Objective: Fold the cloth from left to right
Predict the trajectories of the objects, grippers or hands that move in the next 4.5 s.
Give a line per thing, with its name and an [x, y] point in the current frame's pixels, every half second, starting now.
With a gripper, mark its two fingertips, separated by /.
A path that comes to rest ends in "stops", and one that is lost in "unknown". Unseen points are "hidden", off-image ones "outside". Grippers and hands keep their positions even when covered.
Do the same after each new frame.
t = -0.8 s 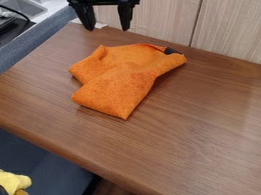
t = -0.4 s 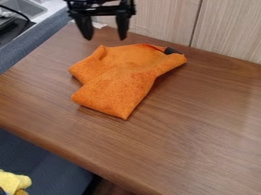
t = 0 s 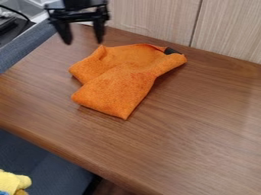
orange cloth: [122, 76] [122, 76] [122, 76] [122, 76] [116, 73] [119, 71] [130, 79] [136, 84] [135, 85] [133, 83]
black robot gripper: [69, 44]/[100, 43] [55, 64]/[84, 62] [60, 73]/[86, 73] [72, 78]/[87, 77] [71, 67]/[81, 67] [86, 50]/[95, 51] [121, 67]/[130, 69] [138, 89]/[147, 93] [137, 91]/[156, 97] [131, 78]/[159, 85]

